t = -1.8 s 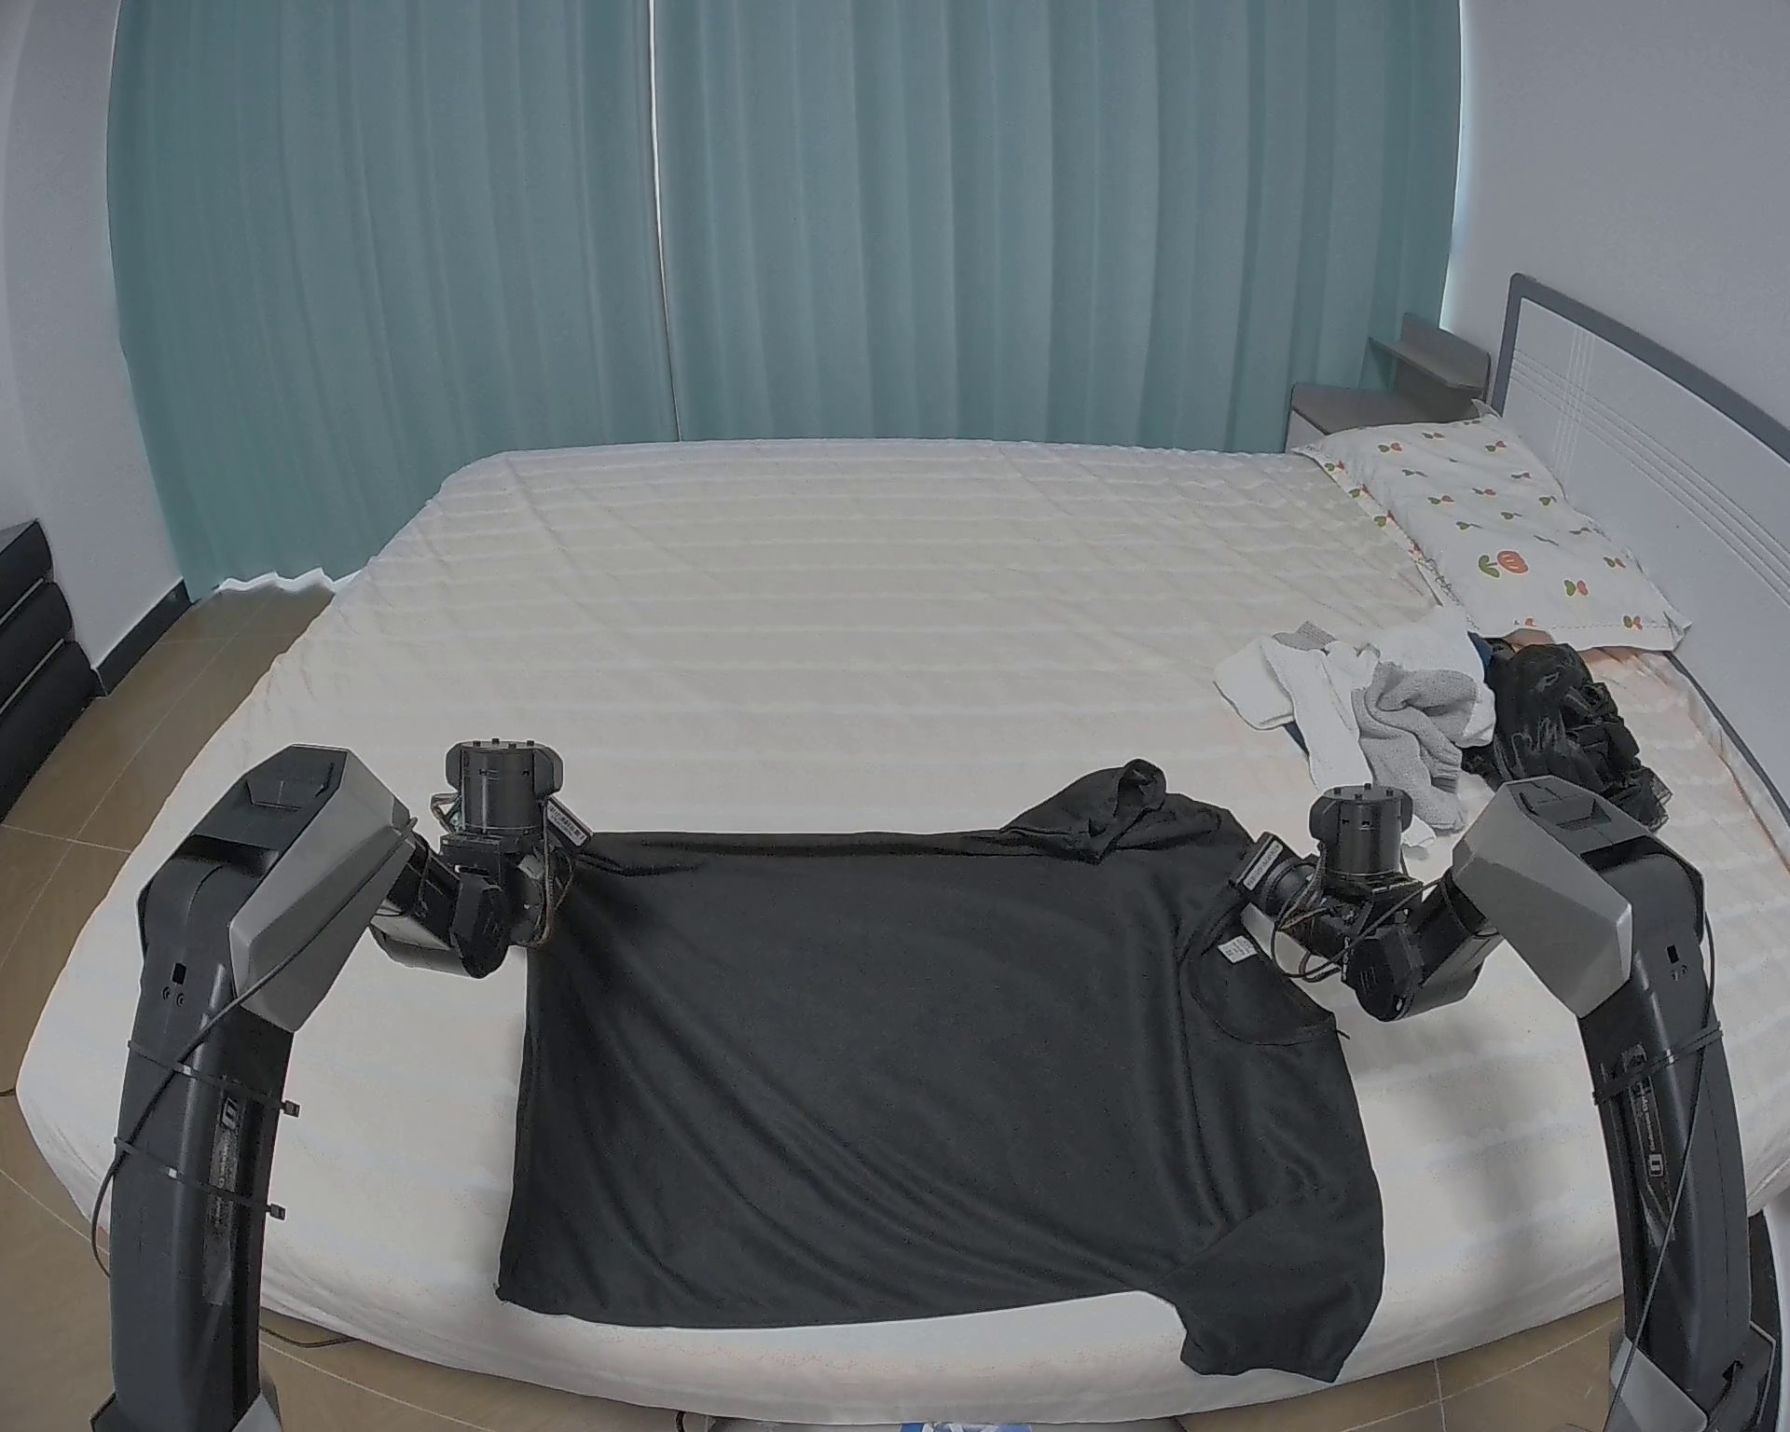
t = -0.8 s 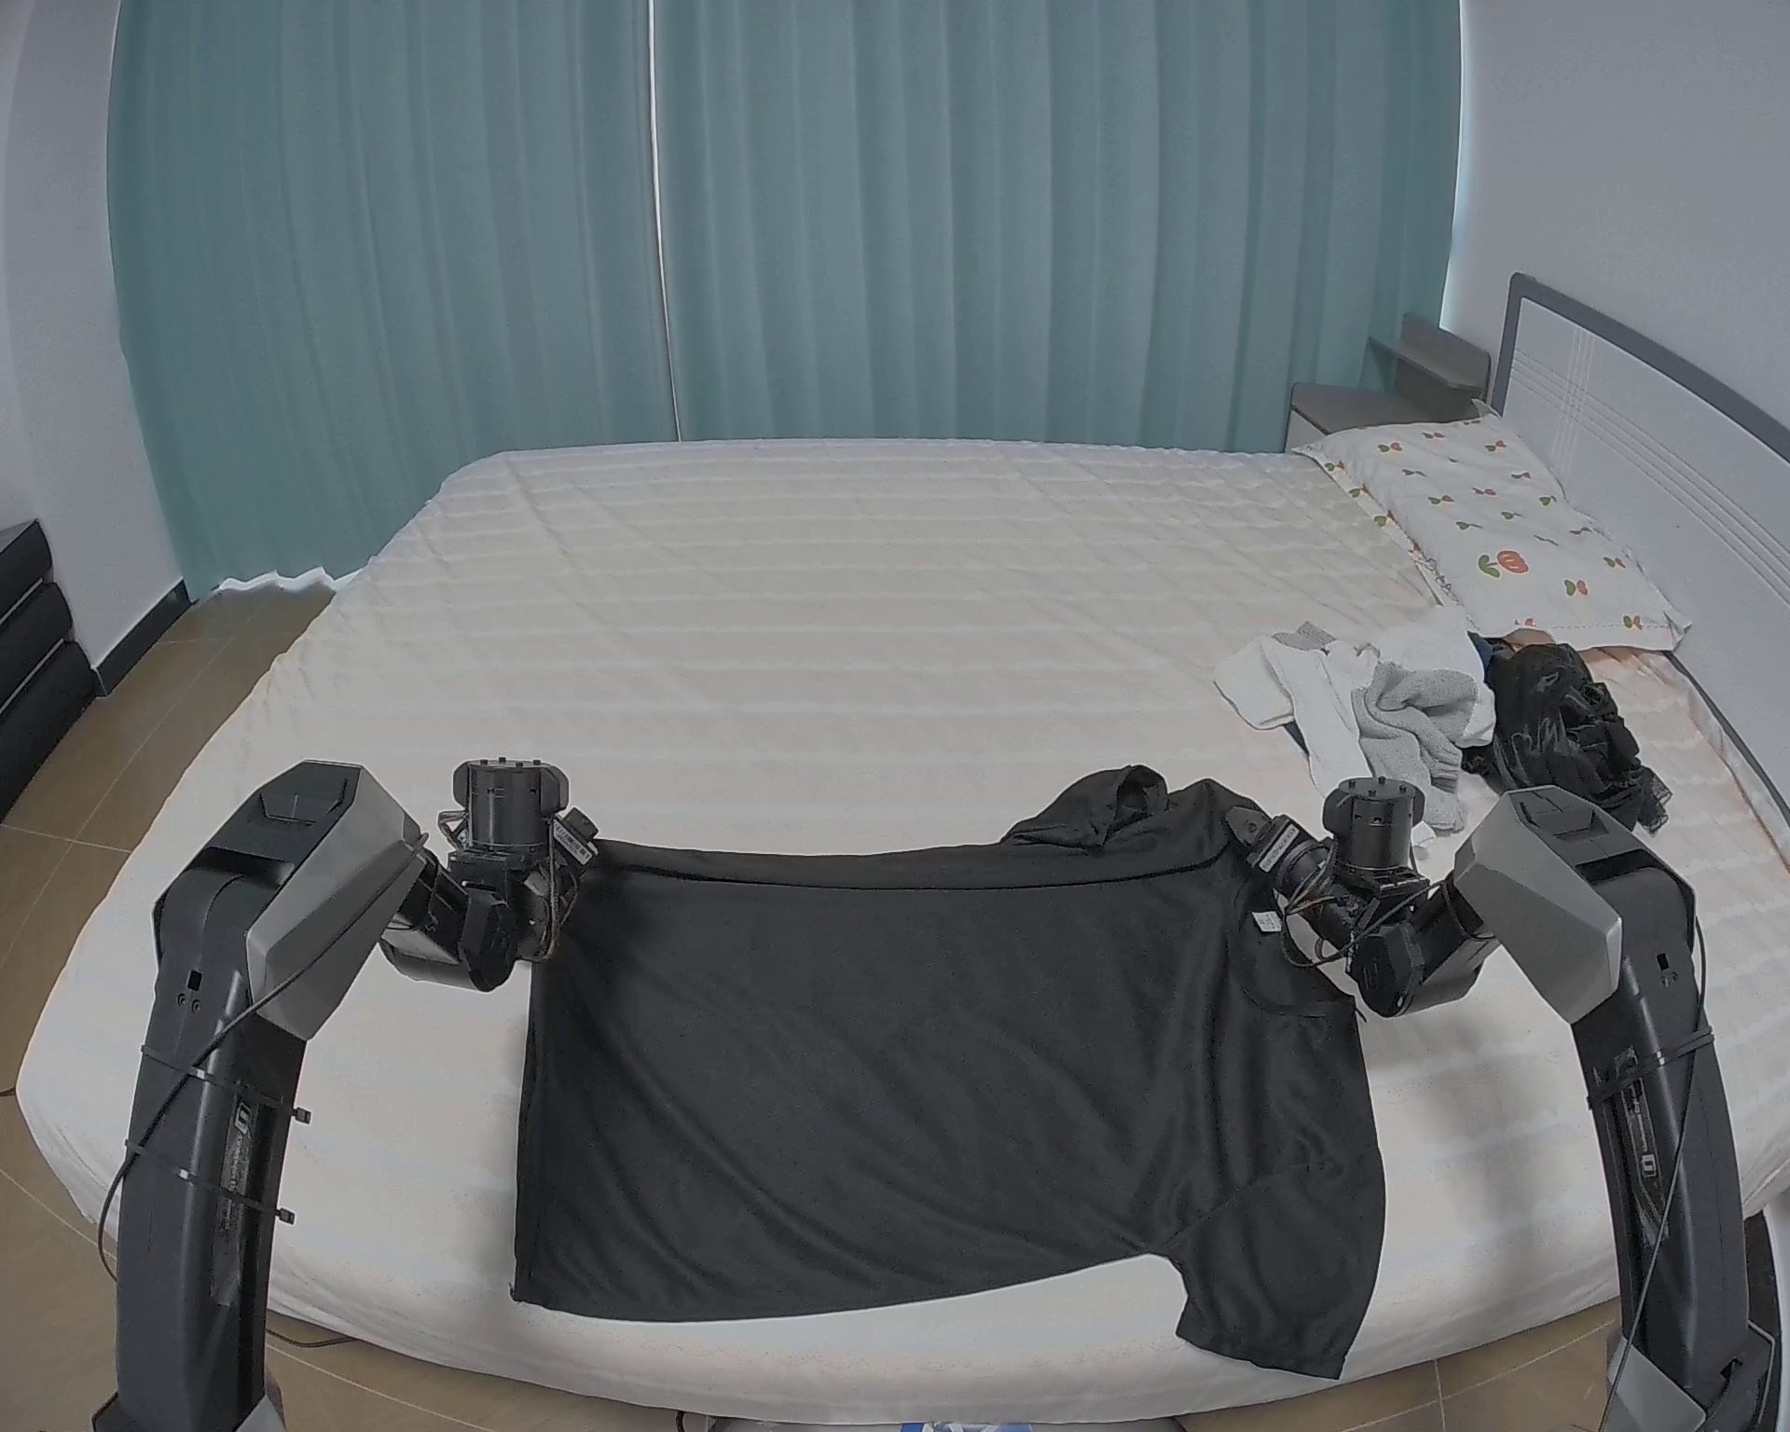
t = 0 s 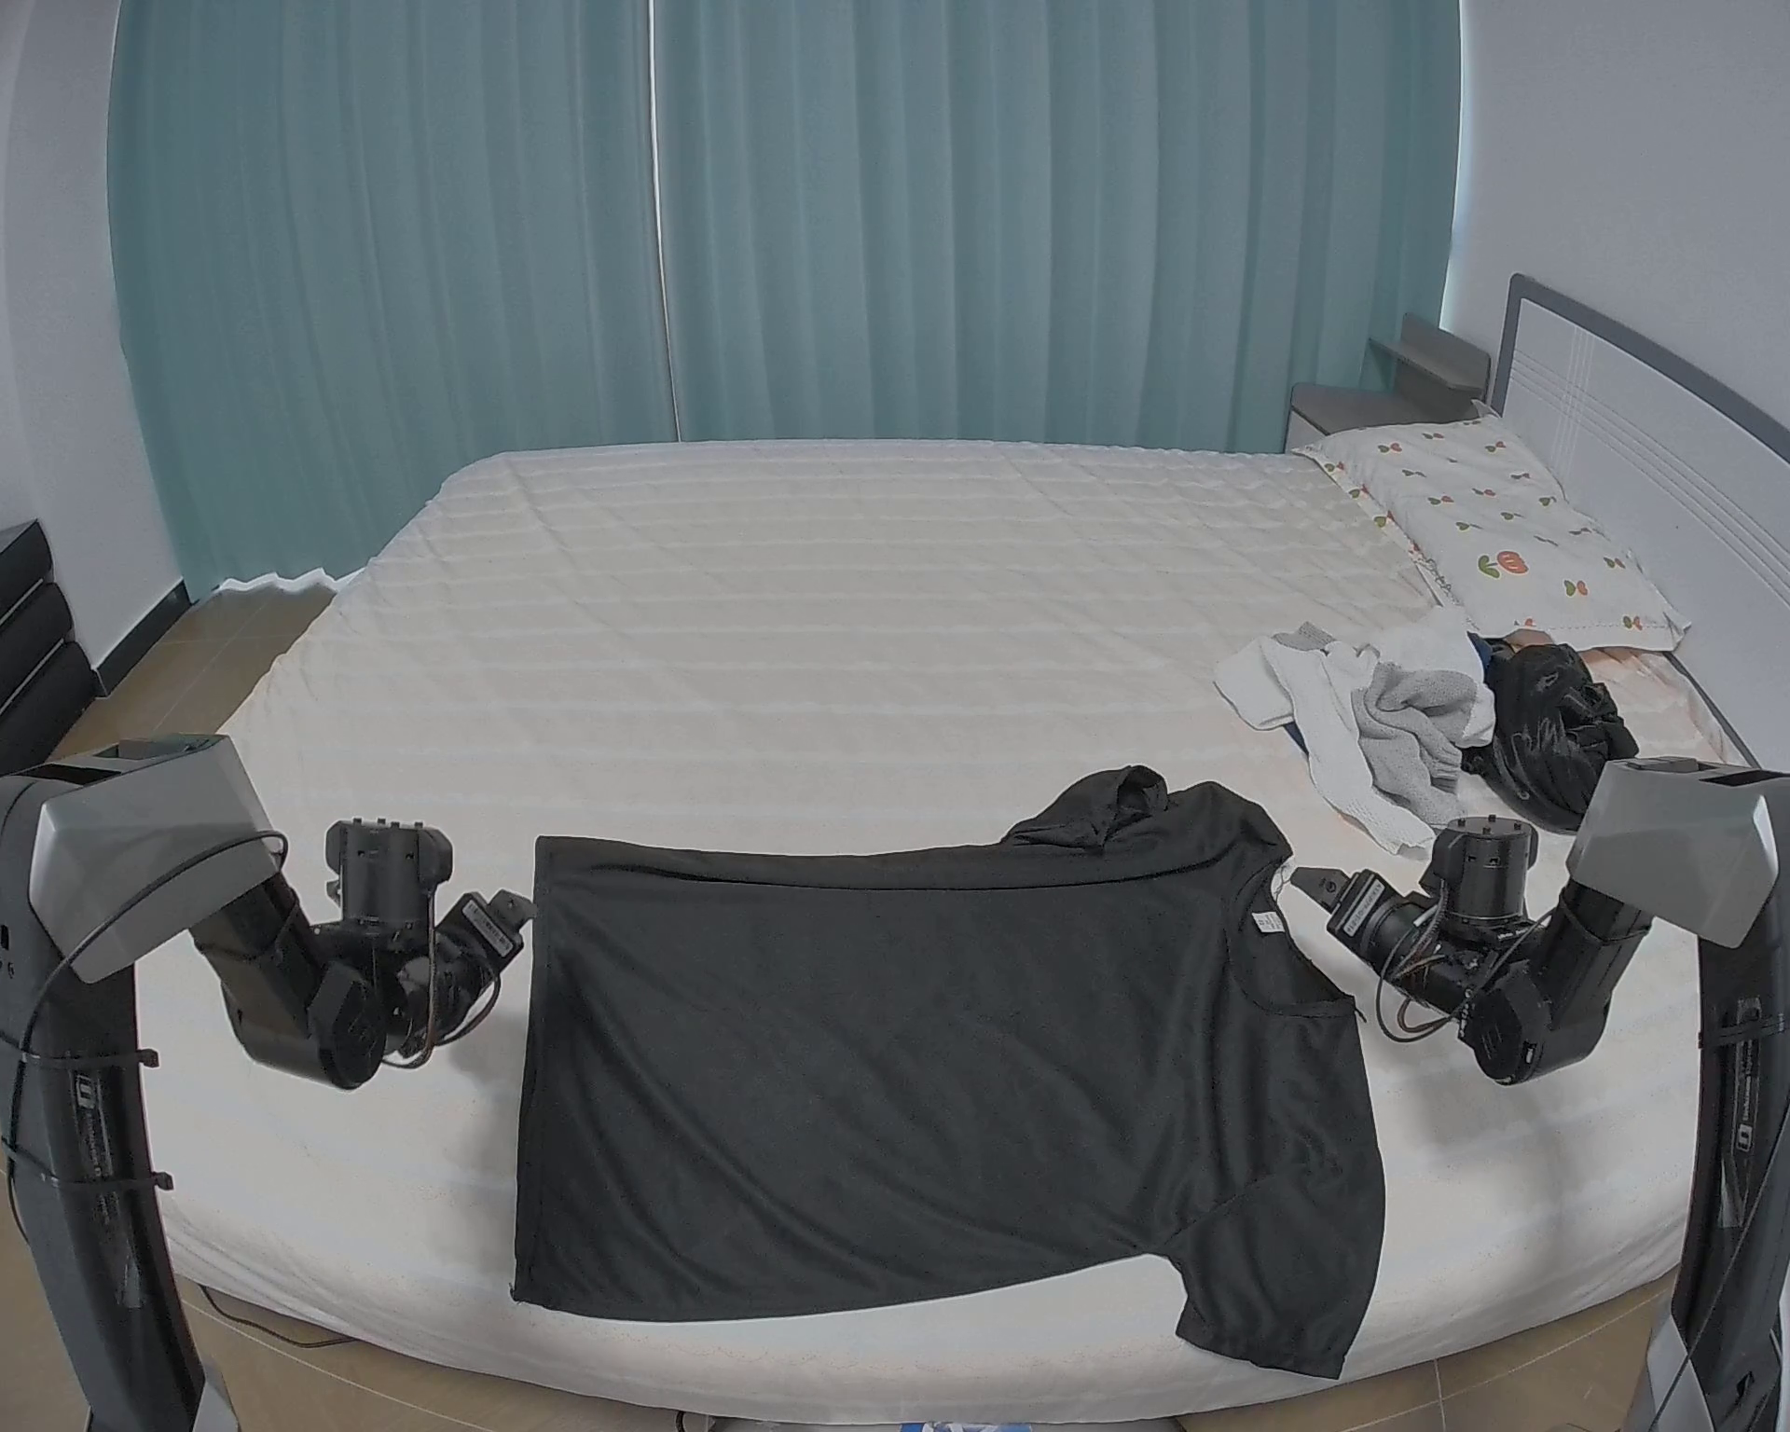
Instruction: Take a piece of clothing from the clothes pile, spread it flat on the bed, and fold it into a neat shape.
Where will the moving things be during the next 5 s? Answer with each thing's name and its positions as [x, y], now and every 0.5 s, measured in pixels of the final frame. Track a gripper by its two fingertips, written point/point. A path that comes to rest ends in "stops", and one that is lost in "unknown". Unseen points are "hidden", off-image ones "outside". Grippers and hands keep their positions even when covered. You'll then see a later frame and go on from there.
black T-shirt: [962, 1068] [962, 1068] [962, 1068] [962, 1068] [961, 1068] [955, 1071] [947, 1084] [940, 1097] [935, 1106] stops
robot's left gripper: [455, 1000]/[529, 918] [473, 1186]/[566, 1128] [501, 1281]/[612, 1251] [524, 1256]/[611, 1235] [543, 1256]/[550, 1254] [525, 1241]/[532, 1240] [496, 1272]/[503, 1271] [474, 1290]/[481, 1290] [465, 1285]/[500, 1281] [420, 1217]/[522, 1174] [431, 1167]/[514, 1098]
robot's right gripper: [1302, 872]/[1371, 932] [1324, 949]/[1399, 999] [1335, 1000]/[1414, 1042] [1328, 1076]/[1412, 1098] [1288, 1178]/[1379, 1182] [1328, 1215]/[1337, 1215] [1350, 1253]/[1355, 1252] [1352, 1310]/[1358, 1308] [1298, 1279]/[1390, 1257] [1300, 1053]/[1386, 1074] [1163, 880]/[1251, 938]

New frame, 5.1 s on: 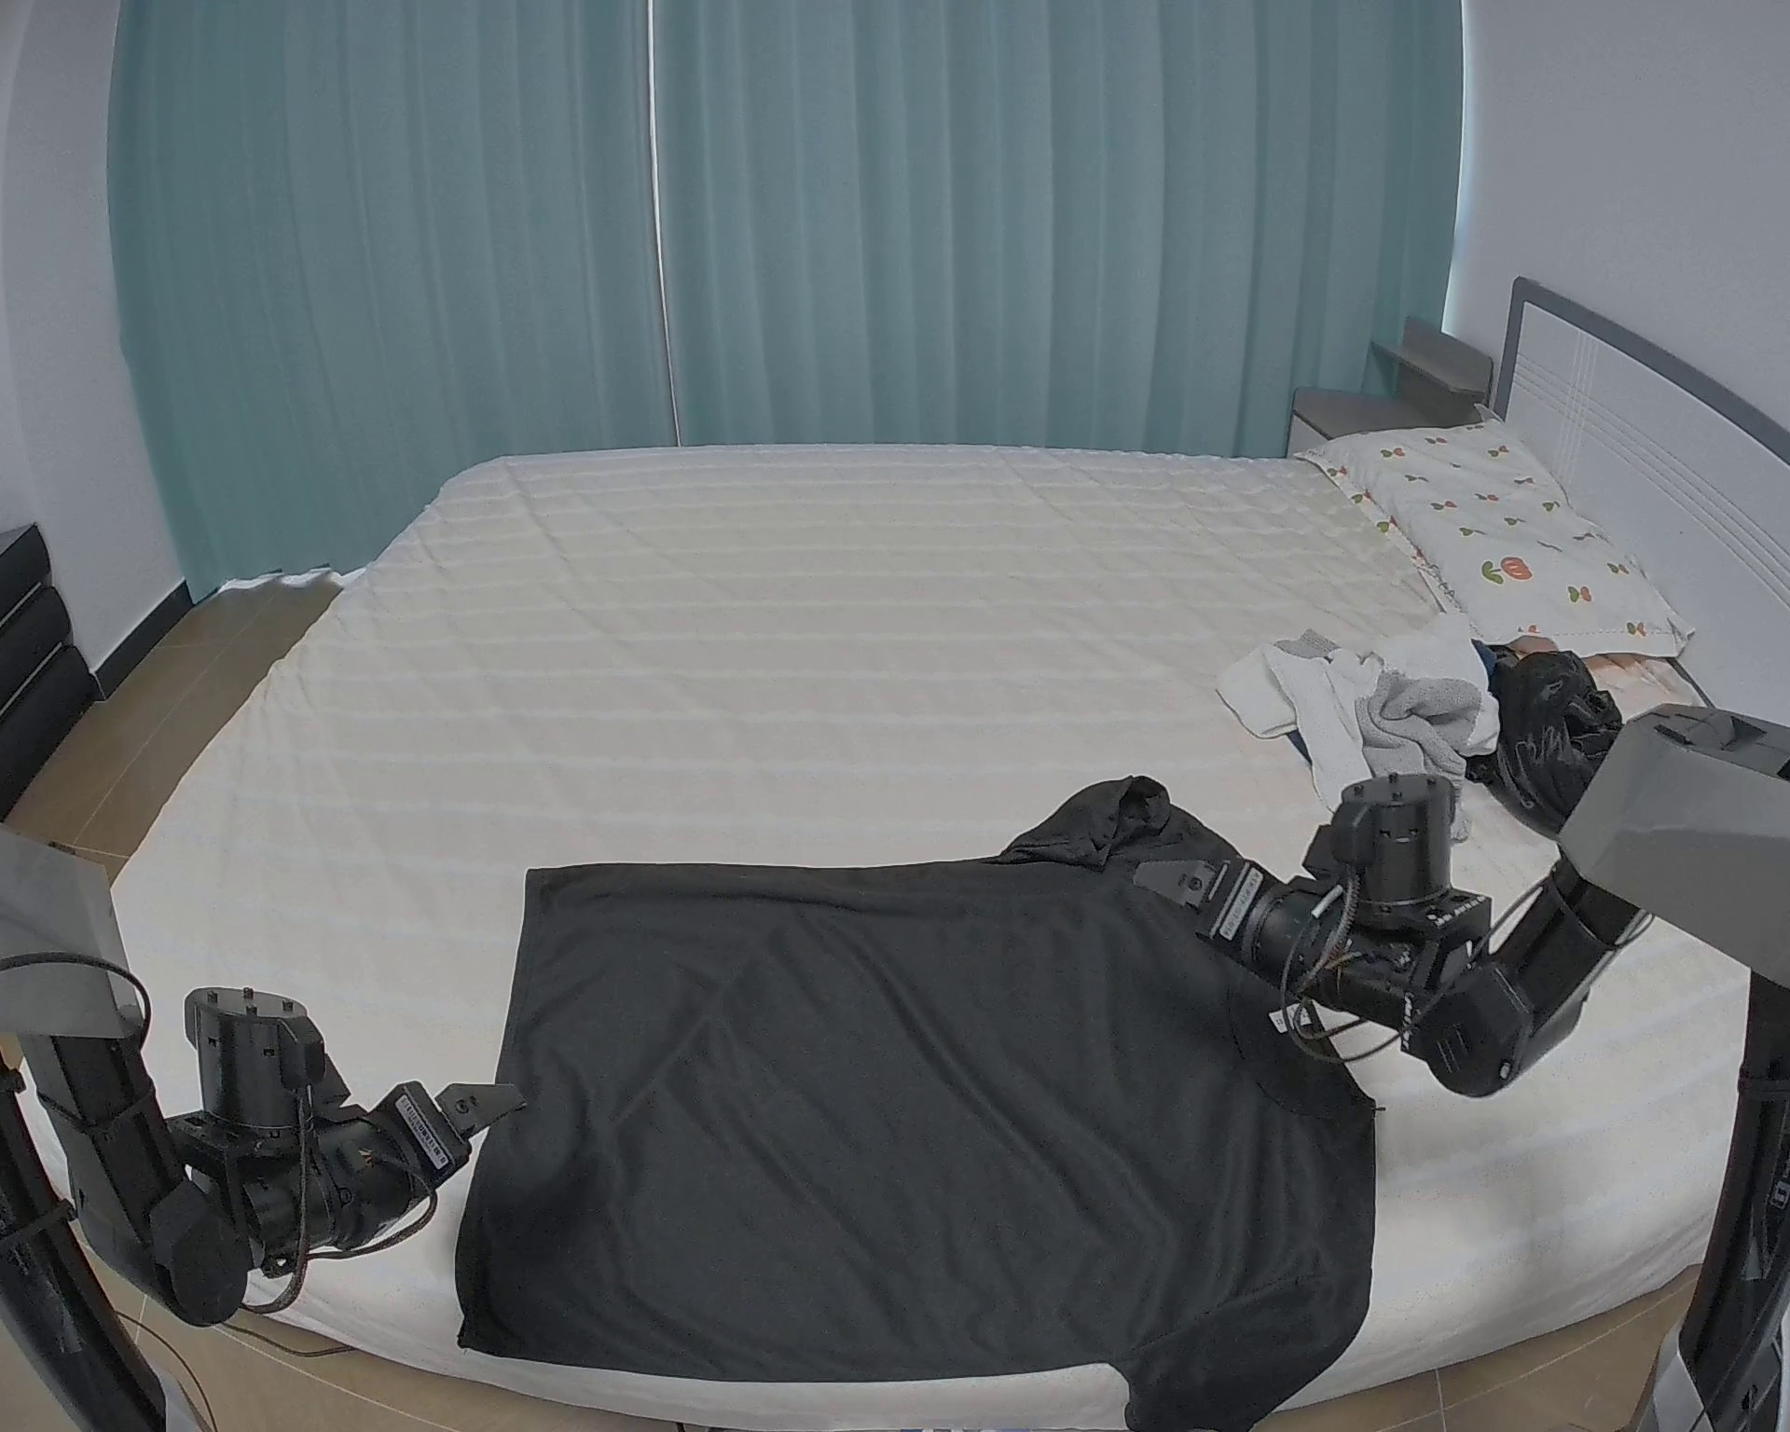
robot's left gripper: [436, 1168]/[517, 1097] [448, 1188]/[529, 1117] [453, 1205]/[534, 1134] [453, 1213]/[534, 1142] [452, 1215]/[533, 1145] [452, 1220]/[534, 1150] stops
robot's right gripper: [1144, 857]/[1232, 918] [1073, 822]/[1156, 887] [1044, 808]/[1117, 881] [1039, 793]/[1106, 862] [1077, 799]/[1081, 802] [1021, 732]/[1069, 774] [1051, 690]/[1120, 756] [1170, 761]/[1249, 807] [1187, 811]/[1234, 836] [1228, 811]/[1232, 813] [1241, 796]/[1250, 801]

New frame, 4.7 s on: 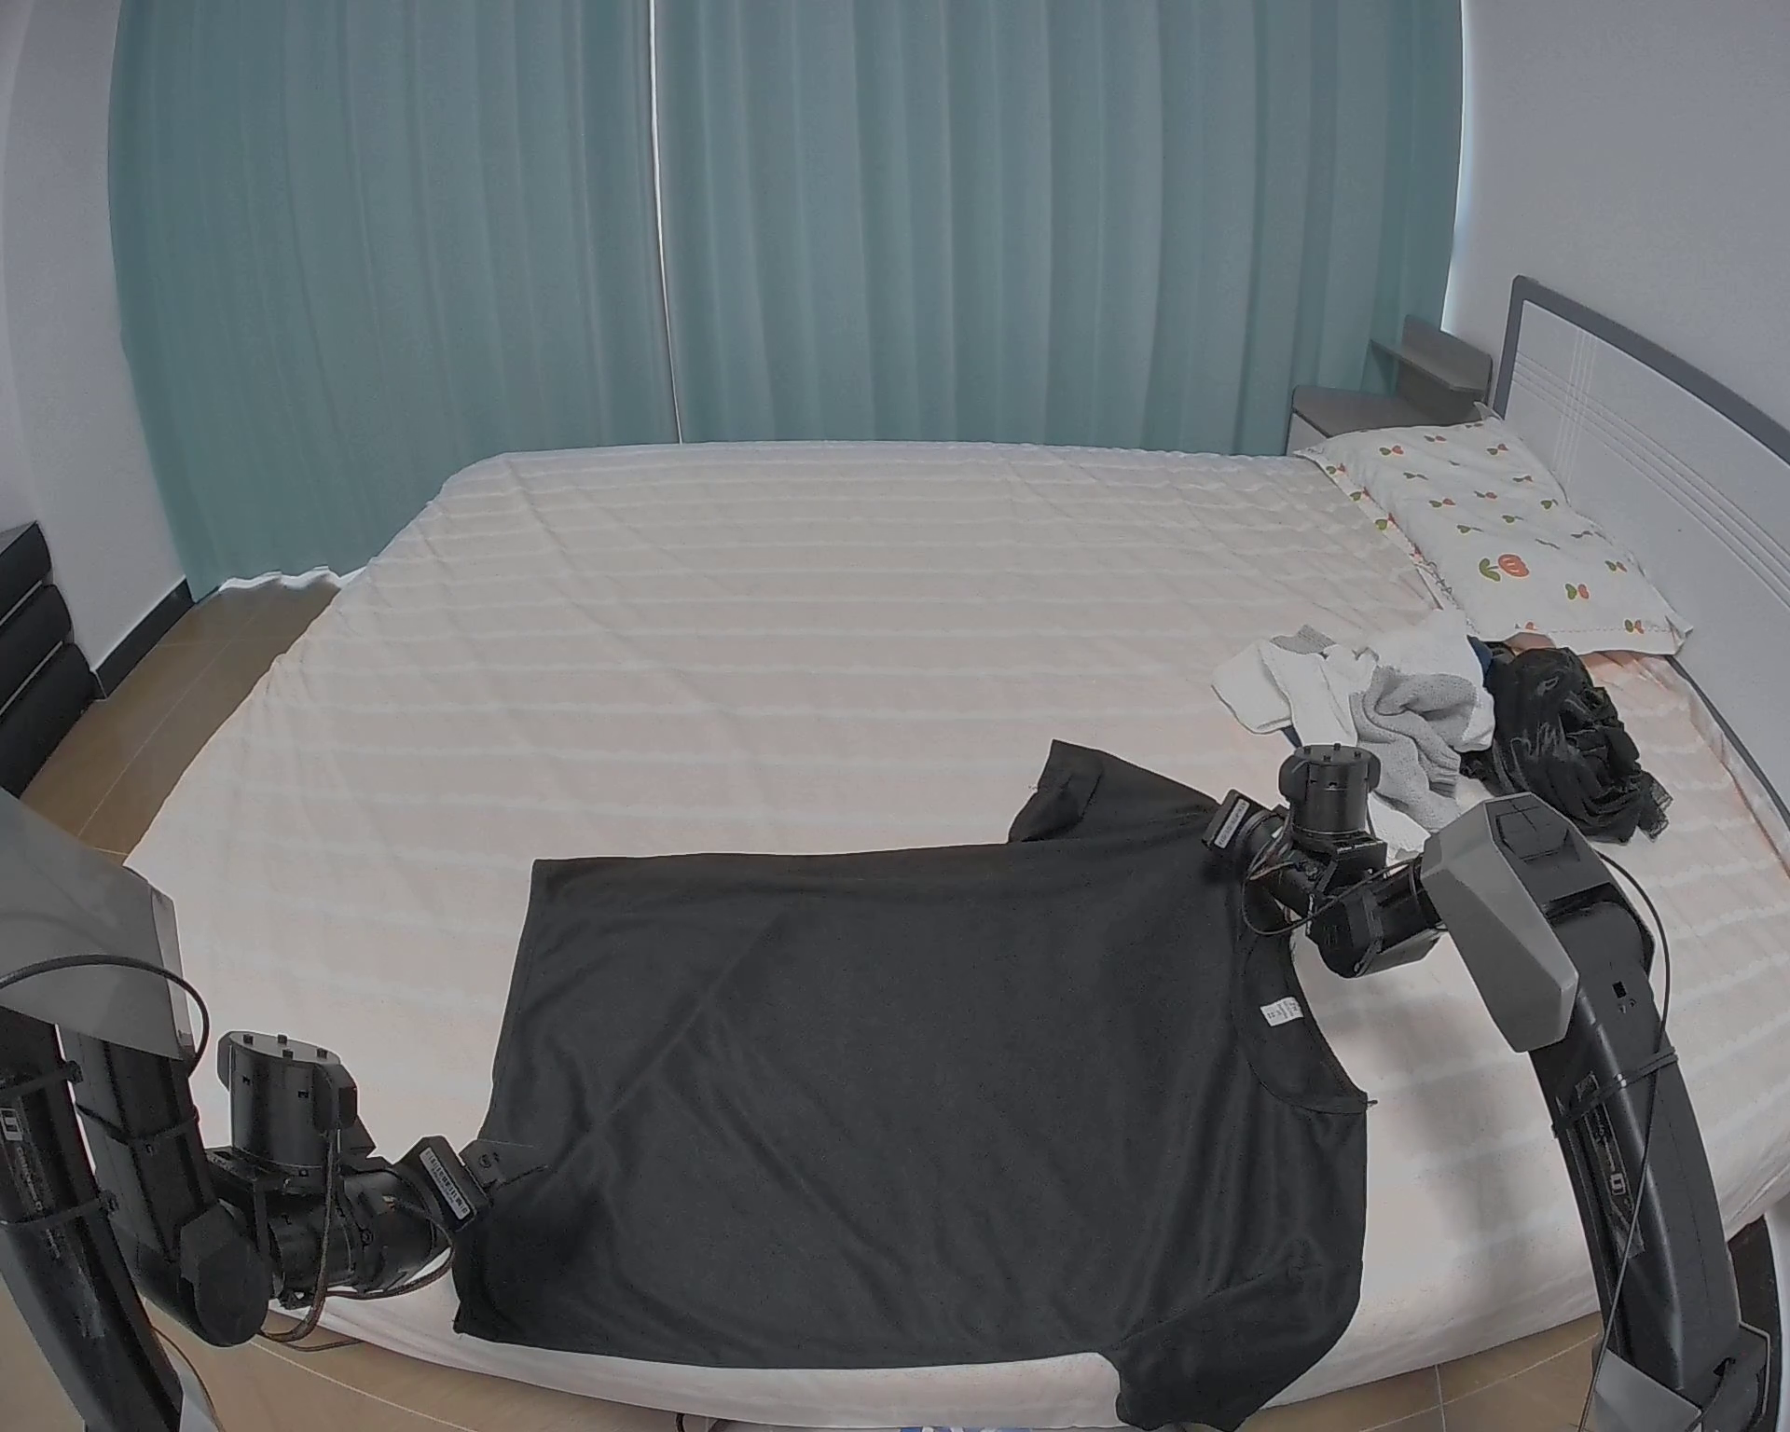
black T-shirt: [934, 1099] [934, 1099] [934, 1086] [933, 1054] [931, 1021] [931, 1021] [931, 1021] [931, 1021] [932, 1019] [934, 1012] [936, 1004]
robot's left gripper: [458, 1228]/[541, 1160] [458, 1228]/[541, 1160] [460, 1227]/[542, 1158] [461, 1228]/[543, 1158] [427, 1201]/[530, 1196] [470, 1231]/[573, 1233] [479, 1217]/[582, 1221] [520, 1230]/[527, 1230] [520, 1178]/[525, 1176] [518, 1149]/[524, 1146] [512, 1138]/[517, 1135]
robot's right gripper: [1236, 807]/[1240, 809] [1215, 778]/[1275, 814] [1223, 822]/[1302, 866] [1288, 902]/[1370, 948] [1291, 976]/[1367, 1014] [1301, 1007]/[1375, 1044] [1300, 1007]/[1373, 1041] [1303, 1041]/[1377, 1075] [1287, 1103]/[1365, 1131] [1300, 1097]/[1319, 1104] [1302, 1011]/[1306, 1013]

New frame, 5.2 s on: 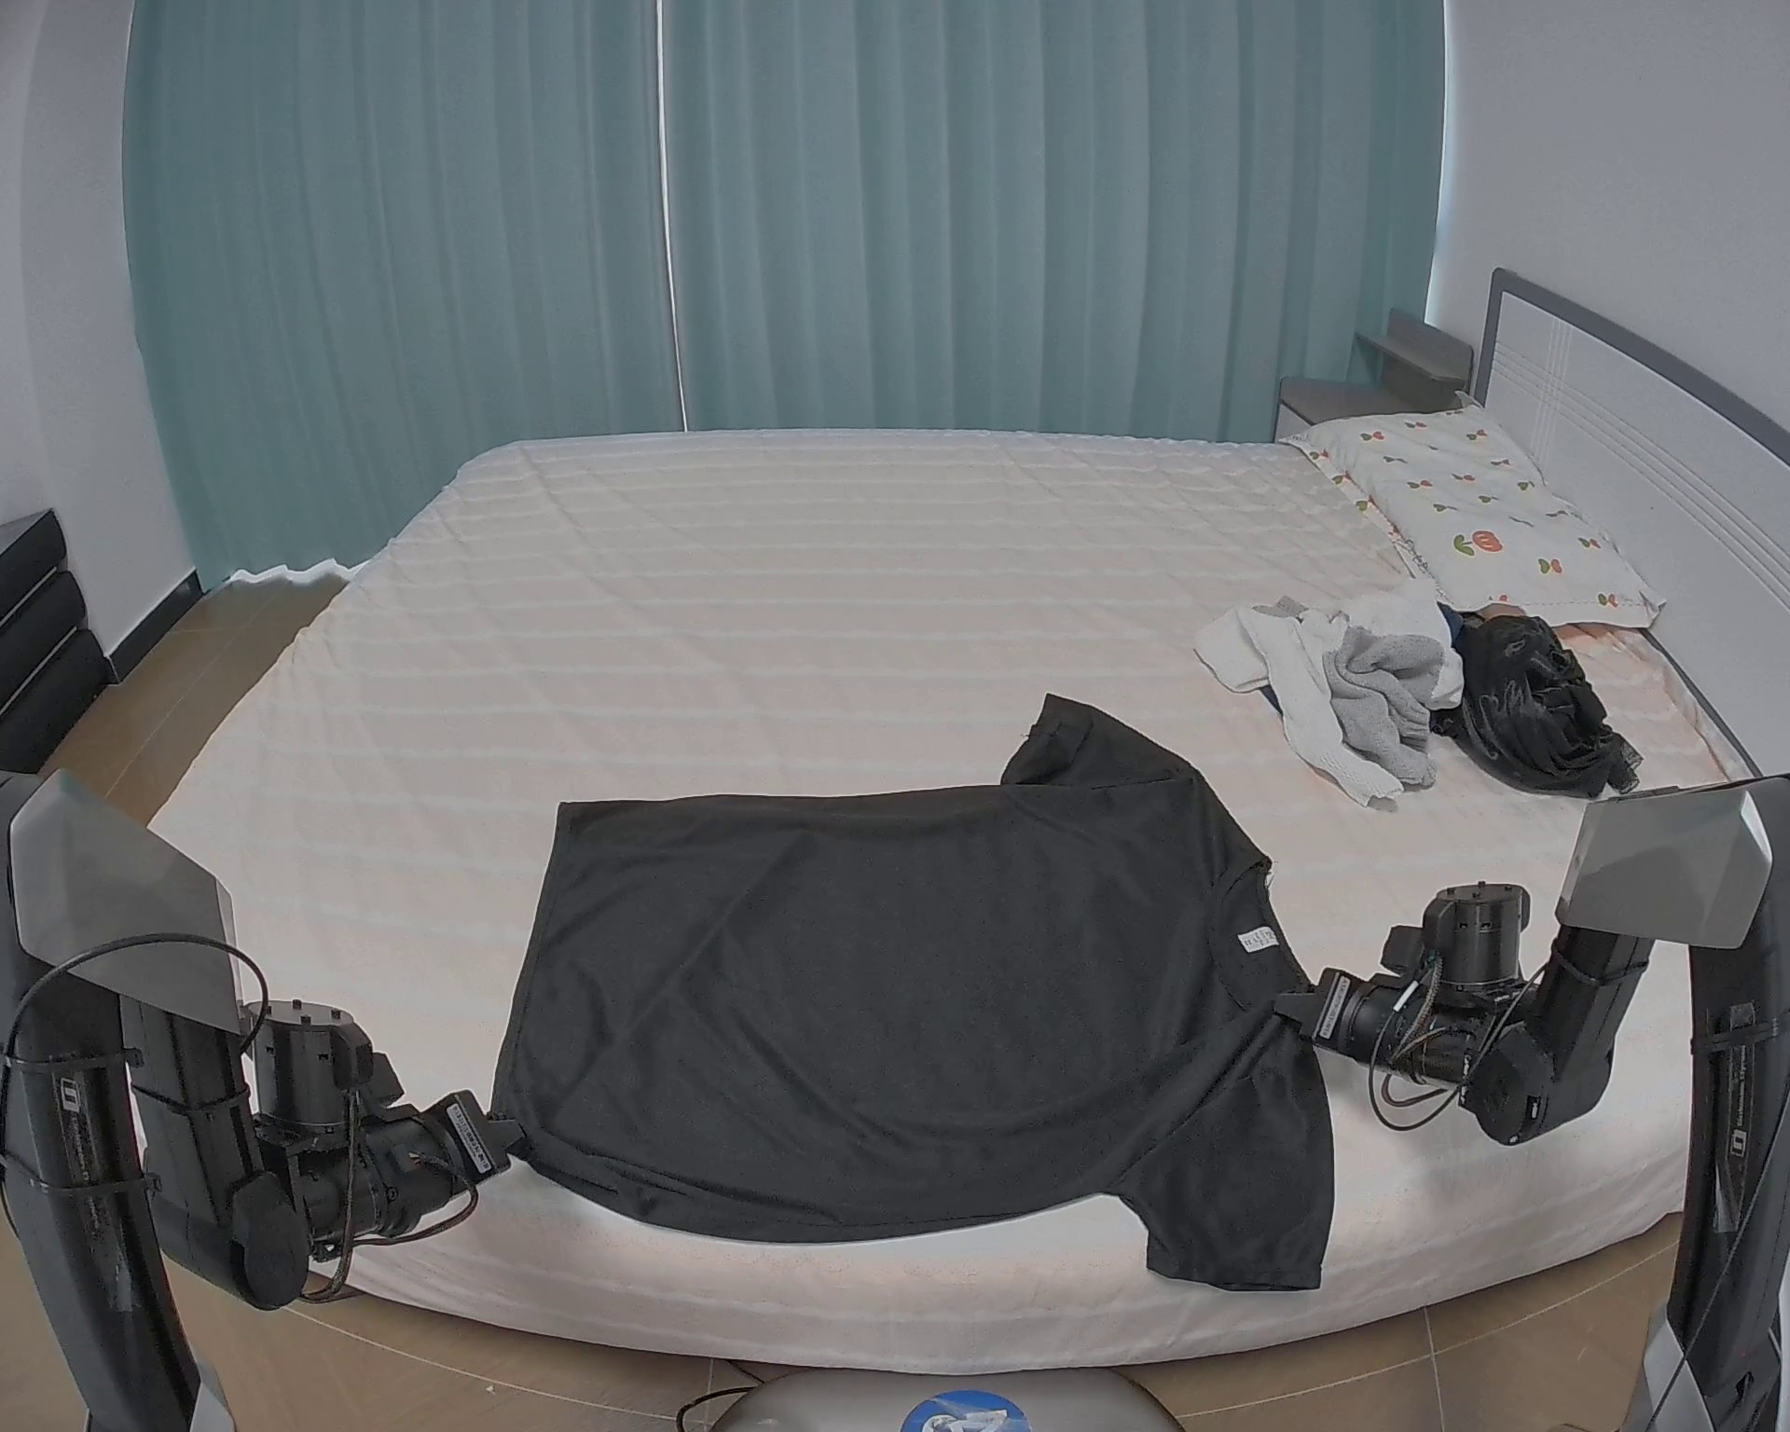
black T-shirt: [937, 1001] [937, 1001] [937, 1001] [937, 1001] [937, 1001] [949, 1001] [951, 1006] [958, 1025] [957, 1056] [954, 1090] [958, 1067]
robot's left gripper: [513, 1132]/[518, 1129] [513, 1138]/[519, 1135] [515, 1143]/[520, 1140] [515, 1144]/[520, 1141] [516, 1147]/[520, 1144] [488, 1147]/[493, 1144] [475, 1169]/[481, 1168] [467, 1213]/[473, 1212] [455, 1279]/[462, 1279] [449, 1326]/[457, 1327] [448, 1227]/[456, 1227]
robot's right gripper: [1283, 990]/[1291, 994] [1280, 1012]/[1354, 1042] [1277, 1115]/[1352, 1115] [1242, 1137]/[1311, 1131] [1293, 1117]/[1297, 1117] [1345, 1159]/[1348, 1159] [1373, 1170]/[1376, 1170] [1384, 1217]/[1387, 1216] [1394, 1239]/[1397, 1238] [1397, 1282]/[1400, 1281] [1406, 1214]/[1409, 1212]

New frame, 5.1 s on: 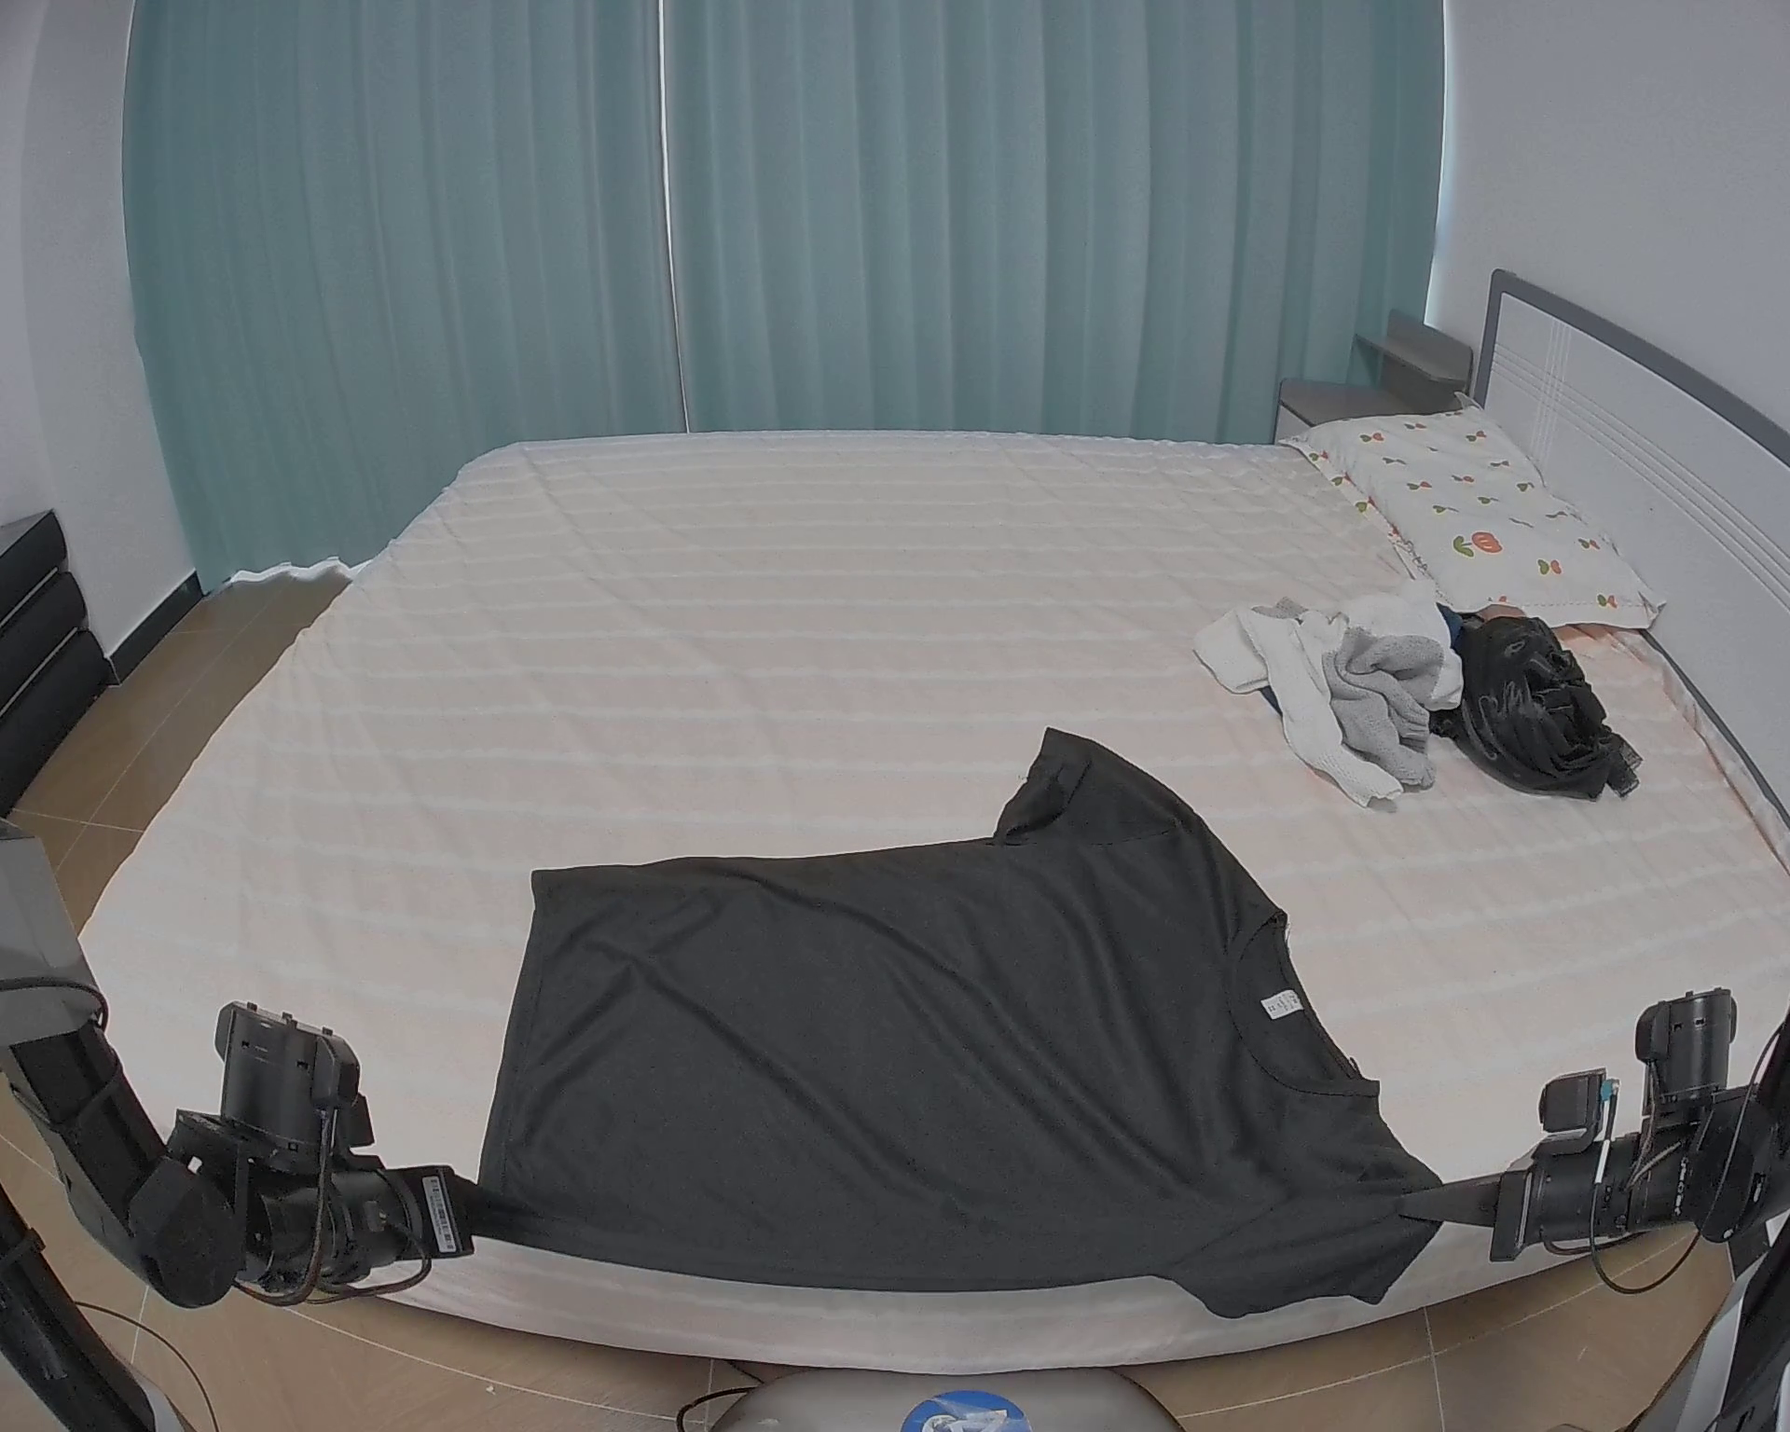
black T-shirt: [959, 1060] [945, 1026] [945, 1015] stops
robot's left gripper: [452, 1202]/[459, 1201] [470, 1113]/[477, 1111] [459, 1111]/[465, 1108] [457, 1098]/[463, 1095] [476, 1064]/[482, 1061] [504, 1053]/[510, 1050] [524, 1053]/[533, 1048] [480, 1082]/[568, 1020] [476, 1066]/[560, 988] [543, 1082]/[632, 1009] [535, 1042]/[610, 956]
robot's right gripper: [1405, 1192]/[1408, 1191] [1362, 1097]/[1366, 1096] [1379, 1062]/[1383, 1061] [1389, 1067]/[1392, 1066] [1367, 1042]/[1370, 1042] [1328, 1036]/[1332, 1036] [1305, 1044]/[1309, 1044] [1269, 1009]/[1332, 1028] [1314, 963]/[1378, 998] [1318, 975]/[1384, 1014] [1313, 976]/[1380, 1014]

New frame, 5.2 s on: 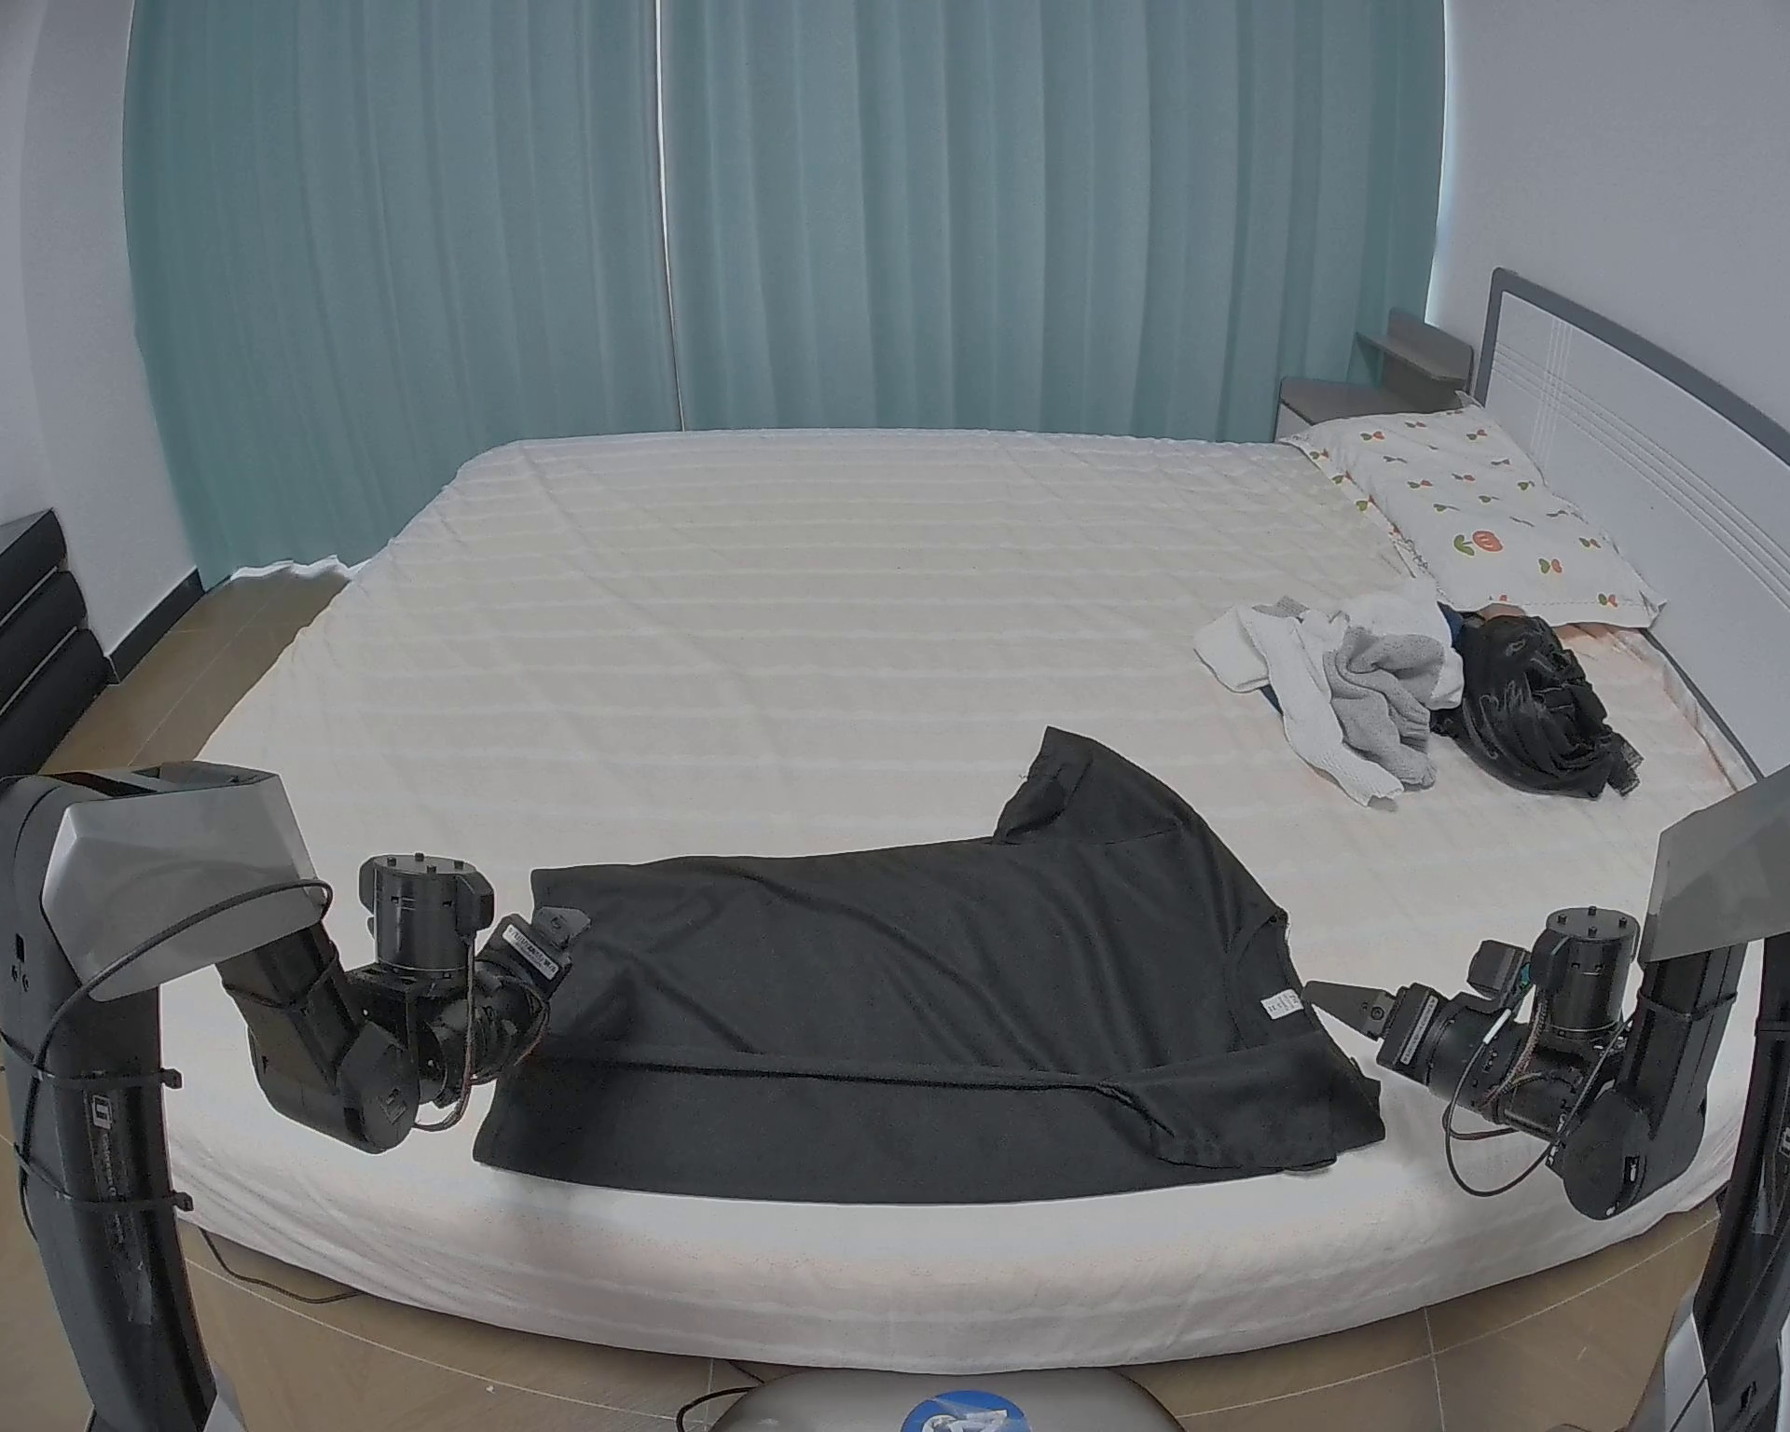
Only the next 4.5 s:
black T-shirt: [940, 1010] [940, 1010] [940, 1010] [940, 1010] [942, 1020] [943, 1030] [945, 1040] [973, 1049] [991, 1063] [995, 1084]
robot's left gripper: [518, 1019]/[584, 927] [470, 1096]/[563, 1045] [468, 1149]/[545, 1120] [487, 1155]/[493, 1153] [434, 1148]/[536, 1112] [427, 1110]/[528, 1069] [425, 1102]/[524, 1060] [427, 1100]/[525, 1058] [441, 1094]/[538, 1047] [469, 986]/[559, 928]
robot's right gripper: [1312, 984]/[1379, 1021] [1315, 997]/[1382, 1034] [1306, 1001]/[1375, 1037] [1304, 1013]/[1374, 1048] [1302, 1017]/[1372, 1051] [1292, 1021]/[1362, 1053] stops

